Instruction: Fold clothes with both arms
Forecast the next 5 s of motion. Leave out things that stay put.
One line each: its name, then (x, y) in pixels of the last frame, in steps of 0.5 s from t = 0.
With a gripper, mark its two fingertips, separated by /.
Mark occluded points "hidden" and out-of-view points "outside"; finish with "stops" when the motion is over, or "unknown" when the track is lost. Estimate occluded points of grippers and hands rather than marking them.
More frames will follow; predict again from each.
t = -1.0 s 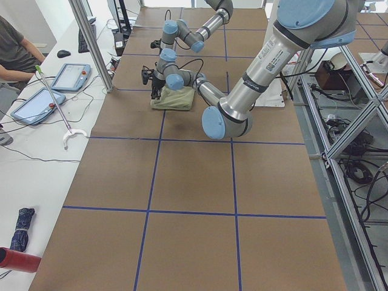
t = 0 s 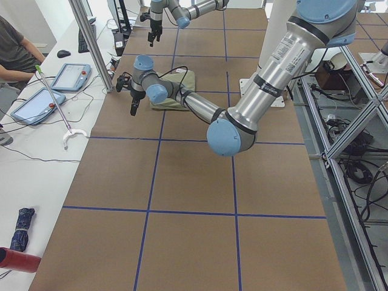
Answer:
robot's left gripper: (134, 114)/(137, 102) (118, 148)/(128, 134) (129, 200)/(144, 185) (147, 222)/(160, 204) (160, 220)/(168, 199) (163, 211)/(169, 190) (163, 211)/(170, 190) (164, 212)/(171, 191) (164, 212)/(171, 191) (166, 212)/(171, 190) (168, 212)/(171, 190)
robot's right gripper: (151, 49)/(158, 44) (164, 19)/(166, 12) outside outside (195, 3)/outside (193, 4)/outside (191, 3)/(192, 0) (191, 4)/outside (193, 6)/(194, 1) stops

